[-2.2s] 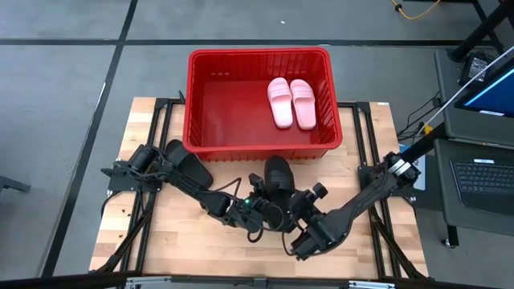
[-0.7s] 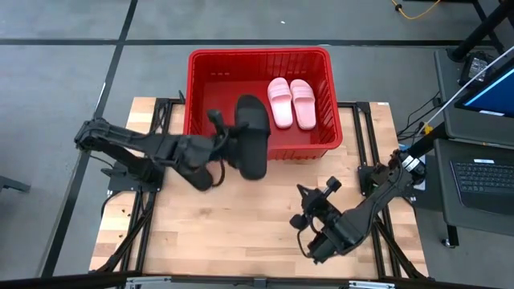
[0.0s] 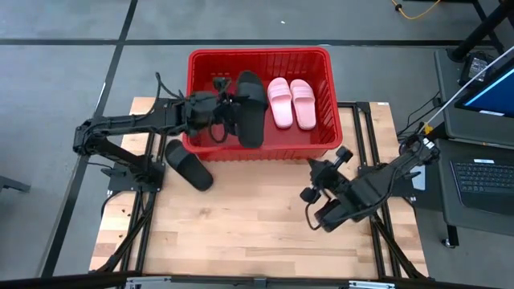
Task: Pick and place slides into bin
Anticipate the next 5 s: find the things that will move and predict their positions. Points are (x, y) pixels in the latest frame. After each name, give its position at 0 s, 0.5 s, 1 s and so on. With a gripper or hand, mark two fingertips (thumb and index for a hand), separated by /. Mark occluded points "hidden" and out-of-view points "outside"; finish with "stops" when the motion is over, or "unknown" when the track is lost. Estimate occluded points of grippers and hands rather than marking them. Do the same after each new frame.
black slide sandal: (251, 109) (249, 91) (249, 83) (250, 87) (251, 91) (254, 96) (257, 100) (257, 100) (257, 98) (259, 100) (259, 104)
human hand: outside outside (201, 261)/(198, 255) (204, 262)/(202, 257) (206, 263)/(205, 258) (213, 261)/(212, 256) (218, 258)/(219, 253) stops
robot's left gripper: (249, 96)/(249, 96) (245, 76)/(245, 76) (248, 70)/(248, 70) (248, 72)/(248, 72) (251, 77)/(251, 78) (255, 83)/(255, 83) (257, 87)/(257, 87) (257, 87)/(257, 87) (257, 86)/(257, 86) (259, 91)/(259, 91) (257, 92)/(257, 94)
robot's right gripper: (308, 159)/(308, 159) (325, 143)/(325, 143) (331, 141)/(331, 140) (333, 136)/(333, 136) (332, 136)/(332, 136) (333, 133)/(333, 133) (334, 130)/(335, 130) stops

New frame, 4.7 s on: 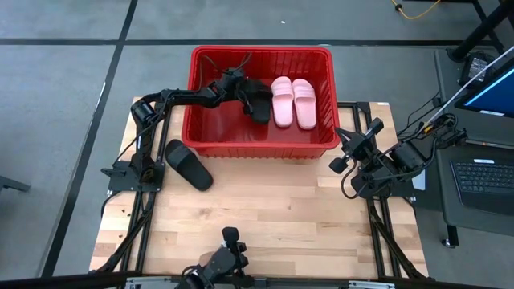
robot's left gripper: (258, 90)/(258, 91) (256, 94)/(257, 97) (256, 93)/(258, 98) (254, 95)/(256, 102) (253, 87)/(254, 95) (222, 122)/(223, 126) (210, 162)/(210, 162) (195, 177)/(195, 177) (188, 186)/(188, 186) (190, 180)/(191, 185) (190, 174)/(194, 183)
robot's right gripper: (334, 128)/(335, 128) (333, 129)/(334, 129) (331, 131)/(331, 131) (330, 132)/(330, 132) (328, 135)/(328, 134) (304, 160)/(304, 160) (293, 187)/(293, 187) (288, 196)/(288, 196) (284, 199)/(284, 198) stops

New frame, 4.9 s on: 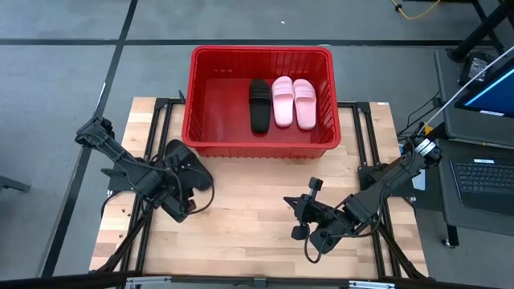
black slide sandal: (189, 165) (189, 165) (189, 165) (189, 165) (189, 165) (189, 165) (189, 166) (189, 166) (189, 183) (198, 210) (208, 216)
robot's left gripper: (191, 175)/(194, 184) (178, 169)/(183, 177) (174, 160)/(181, 167) (180, 158)/(186, 165) (178, 157)/(184, 163) (178, 157)/(184, 163) (177, 156)/(183, 162) (180, 159)/(181, 159) (178, 175)/(178, 176) (193, 196)/(193, 197) (206, 197)/(206, 198)

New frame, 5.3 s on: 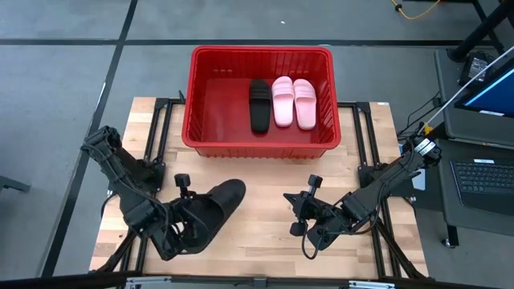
black slide sandal: (213, 216) (223, 191) (226, 160) (220, 133) (224, 104) (225, 88) (227, 91) (228, 96) (230, 97) (232, 100) (233, 101)
robot's left gripper: (212, 195)/(212, 195) (219, 176)/(219, 176) (223, 141)/(223, 141) (216, 115)/(216, 115) (215, 84)/(215, 84) (218, 69)/(218, 69) (221, 74)/(221, 74) (221, 81)/(221, 82) (224, 80)/(224, 80) (228, 86)/(228, 86) (230, 86)/(230, 86)
robot's right gripper: (284, 195)/(284, 194) (284, 195)/(284, 194) (284, 195)/(284, 194) (285, 194)/(286, 194) (287, 190)/(287, 189) (291, 184)/(291, 183) stops

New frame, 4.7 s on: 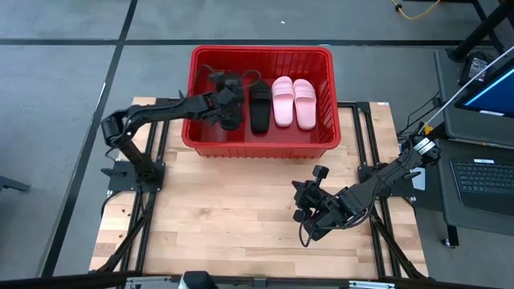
human hand: outside outside (192, 285)/(188, 278) (193, 283)/(189, 275) (195, 280)/(192, 272) (195, 279)/(193, 270) (196, 278)/(193, 269) (196, 277)/(194, 268) (197, 274)/(195, 265) (198, 273)/(196, 263) (198, 274)/(196, 261)
robot's left gripper: (227, 86)/(227, 87) (229, 85)/(229, 85) (229, 85)/(229, 85) (230, 85)/(230, 85) (231, 90)/(231, 91) (230, 90)/(230, 90) (230, 90)/(230, 90) (231, 91)/(231, 91) (231, 94)/(231, 94) stops

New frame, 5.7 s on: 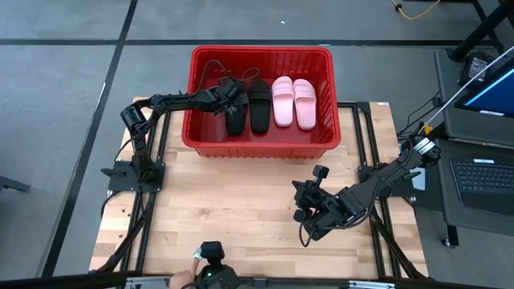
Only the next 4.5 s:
human hand: (197, 275)/(197, 258) (194, 280)/(195, 263) (191, 283)/(191, 268) outside outside outside outside outside outside outside
robot's left gripper: (234, 93)/(236, 100) (233, 97)/(234, 105) (228, 96)/(230, 104) (225, 92)/(228, 101) (213, 96)/(217, 104) (207, 125)/(207, 125) (196, 128)/(196, 128) (194, 133)/(194, 133) (197, 136)/(197, 136) (197, 137)/(197, 137)
robot's right gripper: (293, 182)/(293, 182) (293, 182)/(293, 182) (293, 182)/(293, 182) (293, 182)/(293, 182) (293, 182)/(293, 182) (293, 182)/(293, 182) (292, 182)/(292, 182) (288, 185)/(288, 185) (284, 189)/(284, 188) (291, 190)/(291, 189)

